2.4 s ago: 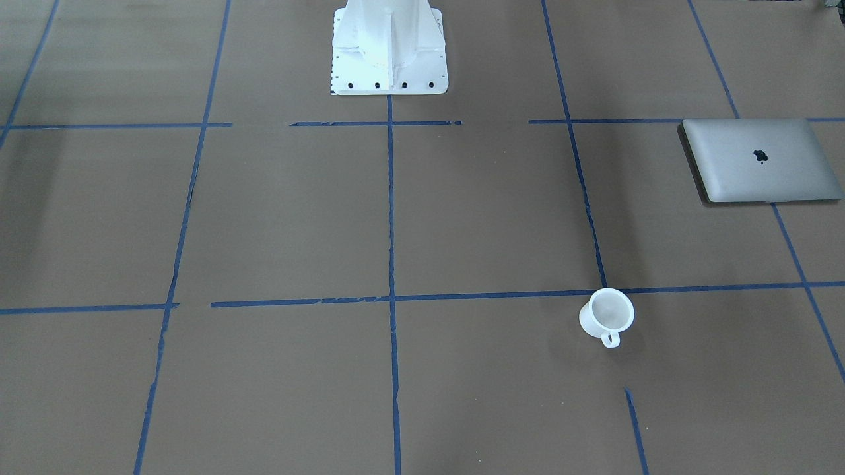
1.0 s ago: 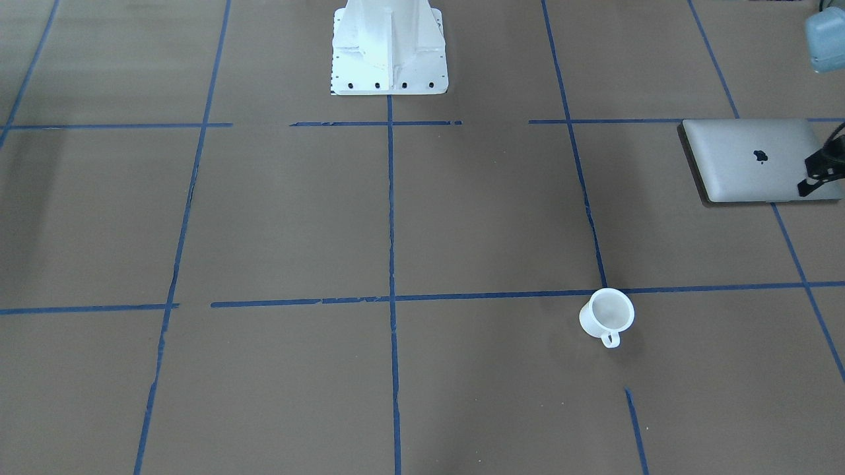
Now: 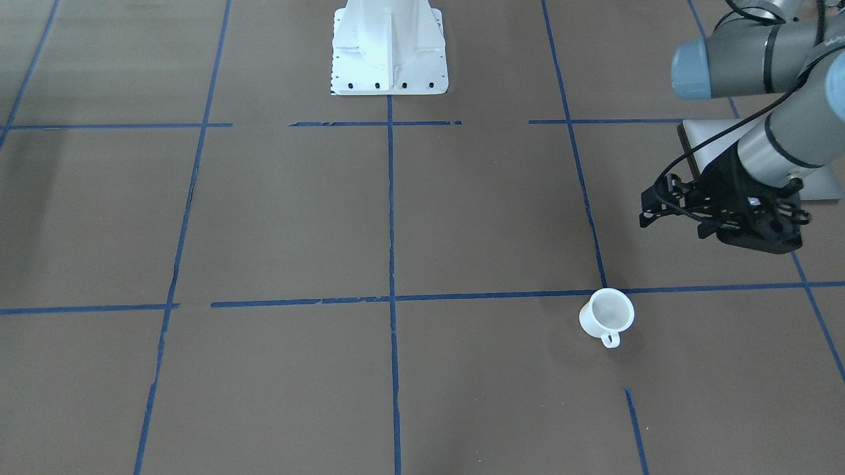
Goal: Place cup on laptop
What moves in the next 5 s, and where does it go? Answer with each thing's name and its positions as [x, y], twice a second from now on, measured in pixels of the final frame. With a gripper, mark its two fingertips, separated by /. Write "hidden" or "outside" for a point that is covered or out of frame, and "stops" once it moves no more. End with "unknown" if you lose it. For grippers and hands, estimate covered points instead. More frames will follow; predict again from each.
white cup with handle: [607, 315] [607, 315] [607, 315] [607, 315] [607, 315] [607, 315] [612, 316] [617, 316] [637, 298] [682, 245] [727, 193]
robot's left gripper: [698, 235]/[644, 224] [675, 294]/[622, 287] [663, 337]/[611, 335] [643, 344]/[594, 342] [630, 341]/[584, 339] [627, 344]/[588, 344] [617, 345]/[596, 345] [611, 345]/[603, 345] [639, 348]/[631, 348] [688, 298]/[679, 298] [734, 228]/[727, 228]

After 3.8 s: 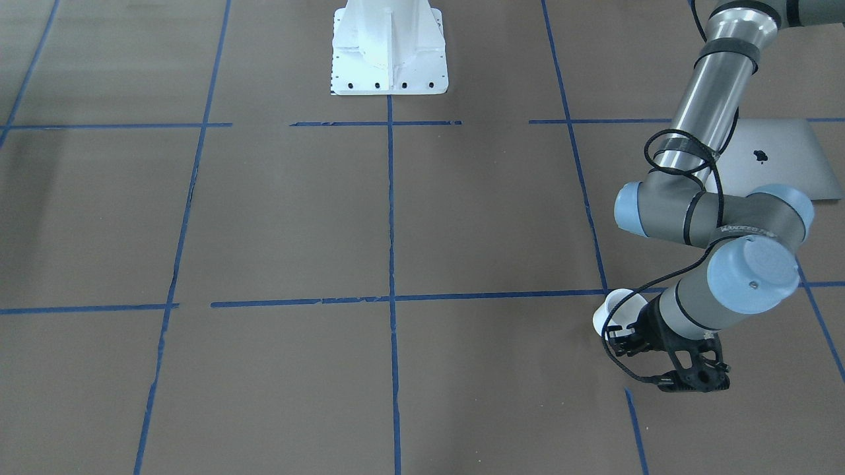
white cup with handle: [621, 317] [666, 264] [710, 212] [755, 159] [765, 150] [771, 147] stops
robot's left gripper: [625, 351]/[617, 351] [671, 321]/[662, 321] [718, 251]/[710, 250] [761, 190]/[754, 190] [782, 167]/[775, 167] [786, 169]/[779, 169] [785, 170]/[779, 170] [788, 170]/[775, 170] [802, 169]/[764, 169] [818, 184]/[775, 181] outside/[820, 182]

